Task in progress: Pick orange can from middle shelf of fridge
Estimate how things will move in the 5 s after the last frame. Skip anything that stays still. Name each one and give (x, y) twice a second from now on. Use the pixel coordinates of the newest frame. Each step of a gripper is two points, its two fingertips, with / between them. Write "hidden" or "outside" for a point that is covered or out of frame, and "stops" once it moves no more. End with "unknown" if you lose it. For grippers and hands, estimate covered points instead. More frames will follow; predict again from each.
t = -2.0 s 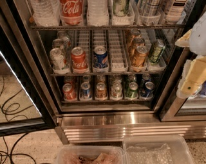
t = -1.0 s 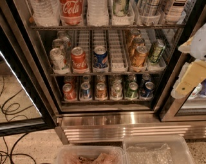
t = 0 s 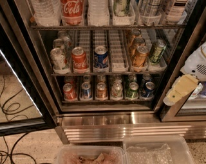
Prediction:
robot gripper: (165, 103)/(181, 70) (158, 107)/(179, 79) (150, 110)/(178, 88) (148, 101)/(180, 83) (145, 99)/(179, 83) (133, 100)/(170, 92) (131, 97)/(169, 92) (124, 98)/(162, 96) (117, 99)/(156, 100) (119, 98)/(158, 100) (121, 102)/(163, 107)

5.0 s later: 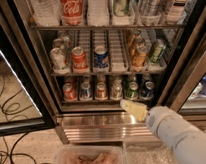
robot gripper: (121, 102)/(163, 107) (124, 107)/(168, 113) (130, 102)/(176, 111) (135, 94)/(185, 110) (137, 91)/(189, 109) (134, 82)/(185, 99) (137, 77)/(191, 94) (134, 75)/(186, 91) (122, 71)/(170, 84) (123, 69)/(172, 80) (125, 67)/(174, 76)

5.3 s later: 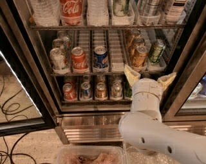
robot gripper: (126, 65)/(176, 73) (125, 63)/(175, 71) (120, 62)/(168, 68) (116, 61)/(162, 65) (112, 63)/(158, 68) (111, 65)/(156, 70) (112, 62)/(156, 68) (114, 59)/(155, 65) (118, 58)/(151, 62) (116, 52)/(149, 57) (116, 52)/(149, 57)

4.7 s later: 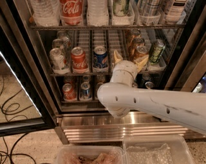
orange can: (140, 57) (140, 57) (140, 57) (140, 57) (140, 57) (140, 57) (139, 57) (139, 57) (140, 55) (144, 53) (151, 55)
orange can: (136, 48) (136, 48) (136, 48) (136, 48) (136, 48) (136, 48) (137, 48) (137, 48) (137, 48) (138, 49) (138, 52)
robot gripper: (116, 50)/(148, 56) (117, 52)/(149, 57) (119, 53)/(151, 58) (122, 54)/(153, 58) (127, 54)/(158, 59) (130, 54)/(153, 57) (130, 54)/(150, 56) (130, 54)/(150, 56) (131, 52)/(151, 53) (134, 50)/(155, 51) (141, 51)/(162, 53)

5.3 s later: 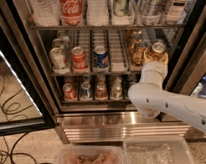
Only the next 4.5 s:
orange can: (155, 55) (158, 57) (165, 58) (162, 62) (164, 68) (166, 74) (163, 76) (158, 79) (154, 82) (151, 85)
robot gripper: (145, 51)/(167, 54) (146, 52)/(169, 55) (152, 55)/(177, 57) (150, 59)/(176, 61) (151, 66)/(178, 67) (154, 71)/(180, 73) (151, 73)/(177, 75) (147, 77)/(173, 78) (143, 80)/(168, 81) (140, 82)/(165, 83)

